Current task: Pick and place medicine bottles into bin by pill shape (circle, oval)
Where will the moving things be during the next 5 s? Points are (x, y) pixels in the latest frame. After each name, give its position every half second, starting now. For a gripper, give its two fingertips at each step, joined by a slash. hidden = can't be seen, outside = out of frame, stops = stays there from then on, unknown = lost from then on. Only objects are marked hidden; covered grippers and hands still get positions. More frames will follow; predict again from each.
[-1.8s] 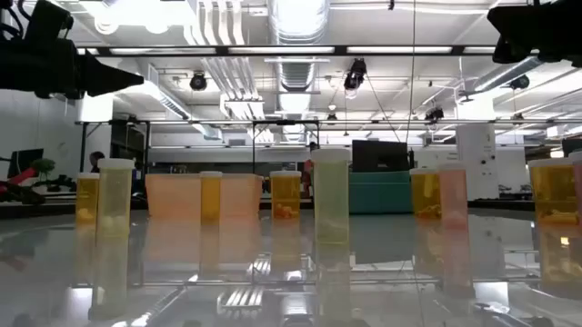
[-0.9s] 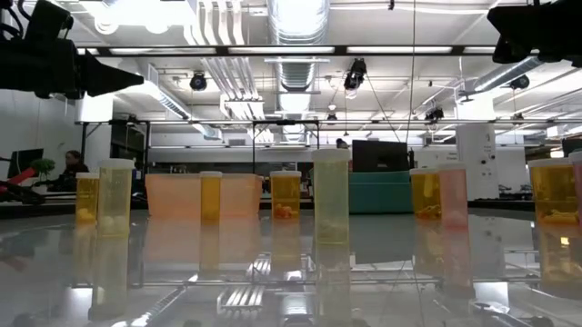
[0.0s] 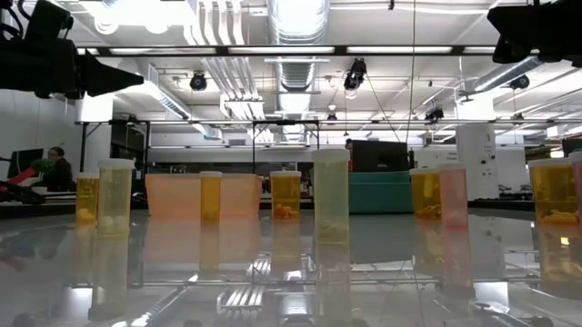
robot's left gripper: (144, 87)/(144, 87) (144, 87)/(144, 87) (144, 87)/(144, 87) (144, 83)/(144, 83) (139, 50)/(139, 50) (145, 29)/(145, 29) outside outside outside (314, 48)/(314, 48) (301, 116)/(301, 115)
robot's right gripper: (492, 26)/(491, 26) (492, 26)/(491, 26) (494, 23)/(492, 24) (493, 25)/(491, 26) (478, 31)/(477, 32) (474, 6)/(474, 7) outside outside outside outside outside

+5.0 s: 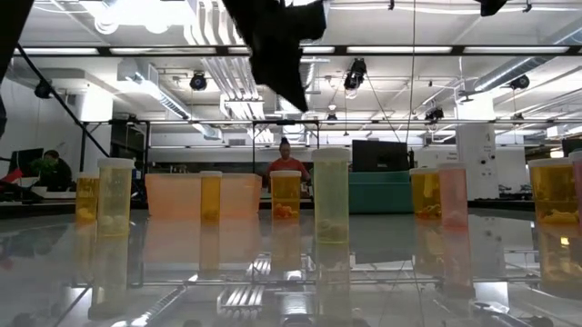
wide amber pill bottle: (286, 195) (286, 195) (286, 195) (286, 195) (286, 195) (285, 195) (284, 195) (284, 167) (262, 133) (230, 137) (204, 161)
robot's left gripper: (301, 116)/(301, 115) (289, 139)/(290, 137) (295, 144)/(299, 142) (291, 158)/(294, 160) (287, 171)/(290, 173) (287, 178)/(290, 181) (287, 180)/(290, 182) (297, 152)/(300, 152) (264, 113)/(266, 111) (213, 141)/(221, 140) (186, 163)/(198, 165)

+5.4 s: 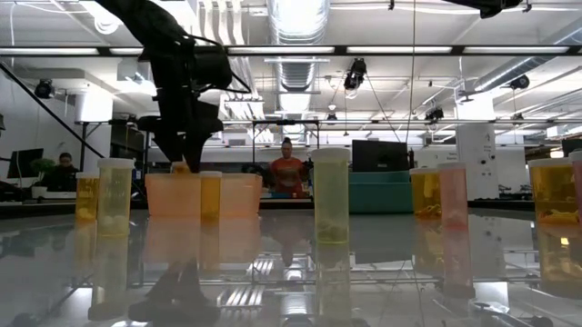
wide amber pill bottle: (183, 181) (182, 185) (182, 191) (182, 193) hidden hidden hidden hidden hidden hidden hidden
robot's left gripper: (181, 170)/(193, 172) (183, 168)/(196, 170) (179, 178)/(192, 180) (179, 177)/(196, 180) (196, 141)/(211, 141) (252, 67)/(255, 63) (264, 24)/(263, 24) (246, 29)/(244, 30) outside outside outside
robot's right gripper: (432, 1)/(431, 1) (432, 2)/(431, 2) (432, 3)/(432, 3) (432, 4)/(432, 4) (432, 4)/(432, 4) (430, 2)/(430, 2) outside (406, 1)/(406, 2) (435, 0)/(435, 2) (410, 54)/(411, 55) (461, 91)/(462, 91)

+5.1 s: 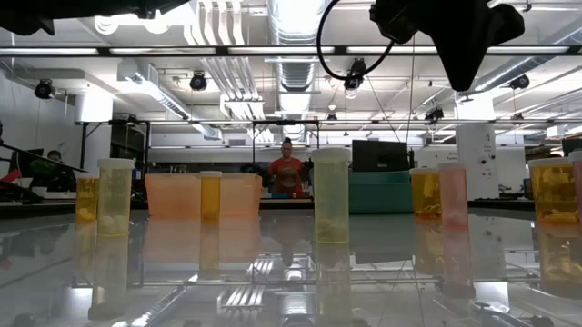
pink pill bottle: (453, 196) (453, 196) (453, 196) (453, 196) (453, 196) (453, 195) (453, 194) (393, 150) (347, 123) (347, 154) hidden
robot's right gripper: (459, 89)/(460, 90) (452, 89)/(466, 95) (433, 136)/(461, 143) (425, 165)/(454, 170) (434, 177)/(461, 181) (436, 178)/(462, 181) (443, 179)/(455, 181) (385, 127)/(399, 134) (343, 101)/(352, 107) (349, 149)/(357, 151) (336, 176)/(342, 177)

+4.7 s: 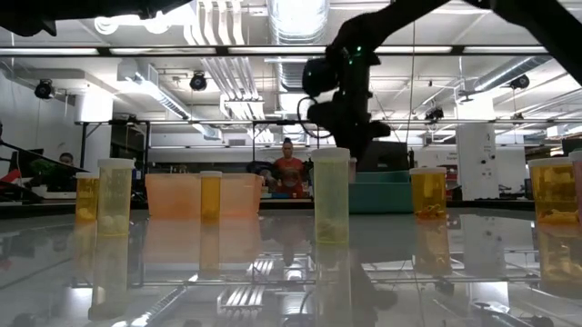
robot's left gripper: outside outside outside outside outside outside outside outside outside (213, 14)/(210, 4) (236, 73)/(234, 64)
robot's right gripper: (347, 169)/(354, 170) (334, 178)/(340, 179) (335, 182)/(342, 182) (335, 169)/(345, 170) (341, 174)/(341, 174) (341, 182)/(341, 182) (336, 172)/(336, 172) (339, 147)/(339, 147) (320, 104)/(320, 104) (335, 64)/(335, 64) (360, 43)/(360, 43)

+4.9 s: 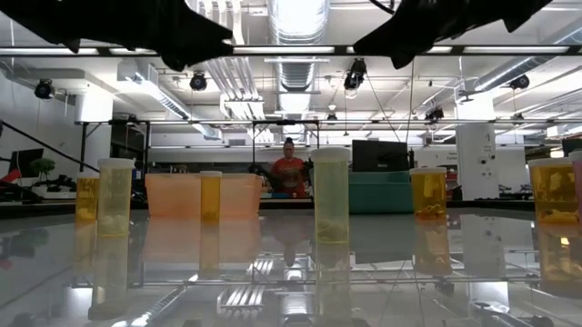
slim amber pill bottle: (210, 196) (210, 196) (210, 196) (210, 196) (217, 189) (265, 137) (303, 131) (339, 128) (365, 125) (367, 122) (368, 120)
robot's left gripper: (234, 51)/(233, 39) (214, 141)/(202, 141) (213, 175)/(198, 176) (222, 181)/(208, 182) (224, 175)/(218, 175) (269, 122)/(267, 121) (333, 95)/(336, 94) (355, 120)/(360, 120) (356, 113)/(361, 113) (361, 107)/(366, 106) (361, 106)/(366, 105)
robot's right gripper: (355, 44)/(355, 44) (360, 51)/(360, 51) (359, 57)/(359, 57) (361, 63)/(361, 63) (363, 67)/(363, 67) (375, 77)/(375, 77) (390, 58)/(390, 58) (389, 79)/(389, 79) (385, 119)/(384, 118) (371, 125)/(371, 122) (371, 123)/(371, 123)

